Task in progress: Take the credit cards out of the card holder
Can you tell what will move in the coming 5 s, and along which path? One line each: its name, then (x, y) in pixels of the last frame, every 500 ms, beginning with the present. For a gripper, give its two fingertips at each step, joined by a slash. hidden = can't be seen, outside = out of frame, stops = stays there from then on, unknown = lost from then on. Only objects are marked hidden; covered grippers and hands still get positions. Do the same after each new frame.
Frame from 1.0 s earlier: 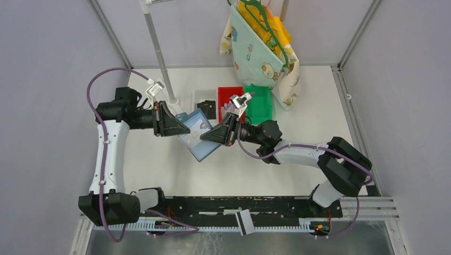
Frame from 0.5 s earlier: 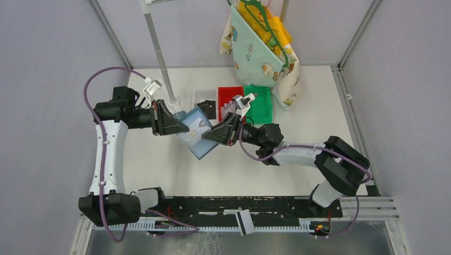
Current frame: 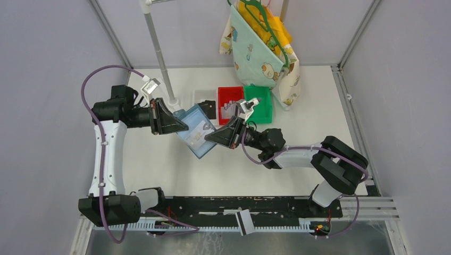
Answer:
blue card holder: (198, 131) (197, 127) (198, 132) (200, 141) (201, 140) (202, 139) (201, 139) (201, 138) (200, 138) (198, 134) (195, 133)
silver credit card: (200, 134) (212, 135) (226, 123) (228, 108) (229, 108) (229, 108) stops
robot's right gripper: (205, 136)/(205, 136) (213, 141)/(213, 141) (234, 125)/(234, 125) (232, 107)/(232, 107) (230, 99)/(230, 99) (233, 104)/(235, 103) (231, 96)/(244, 89) (222, 134)/(219, 128) (213, 140)/(207, 138) (205, 123)/(201, 126) (200, 125)/(200, 125)

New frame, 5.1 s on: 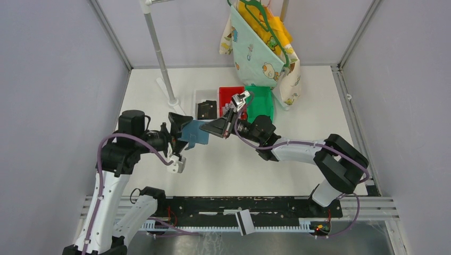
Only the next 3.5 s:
blue card holder: (195, 133) (215, 160) (223, 167) stops
robot's left gripper: (193, 119)/(190, 139) (184, 123)/(191, 142) (162, 130)/(176, 136) (156, 132)/(172, 134) (156, 123)/(172, 125) (161, 121)/(178, 122) stops
robot's right gripper: (201, 126)/(201, 126) (221, 156)/(221, 156) (226, 159)/(235, 155) (258, 127)/(277, 122) (314, 140)/(333, 148) (324, 128)/(343, 139) (309, 122)/(331, 125) (308, 122)/(330, 125)

